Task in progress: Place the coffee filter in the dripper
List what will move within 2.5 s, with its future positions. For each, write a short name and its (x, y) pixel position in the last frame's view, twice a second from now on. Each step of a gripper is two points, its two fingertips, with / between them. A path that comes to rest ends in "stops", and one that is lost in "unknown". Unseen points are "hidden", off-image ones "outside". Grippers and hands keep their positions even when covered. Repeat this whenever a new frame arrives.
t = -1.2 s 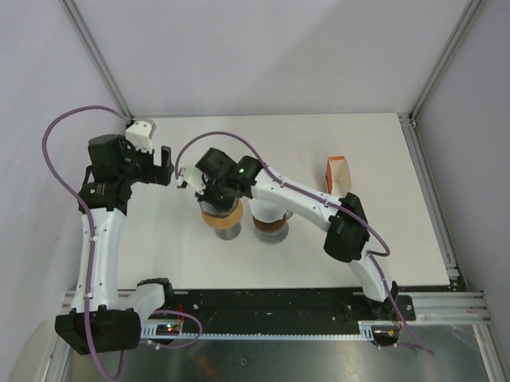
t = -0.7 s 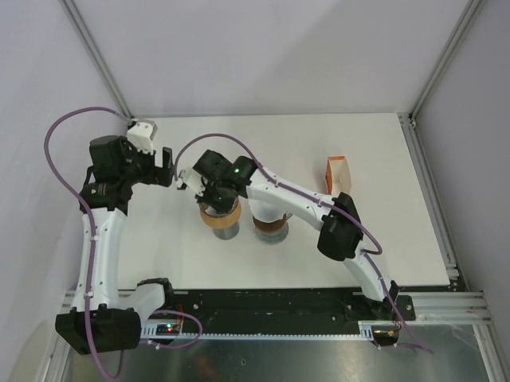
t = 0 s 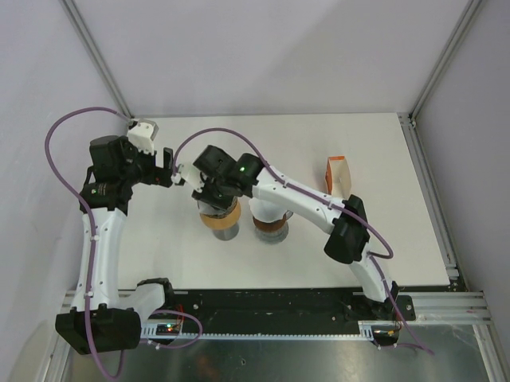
robot's left gripper: (148, 161)/(176, 168) (148, 161)/(176, 169) (153, 164)/(180, 171) (153, 182)/(180, 185) (156, 184)/(182, 184) (157, 187)/(182, 184)
robot's right gripper: (216, 207)/(218, 202) (215, 202)/(218, 192) (259, 149)/(284, 127) (367, 156)/(397, 159) (374, 174)/(401, 182) (372, 189)/(398, 197)

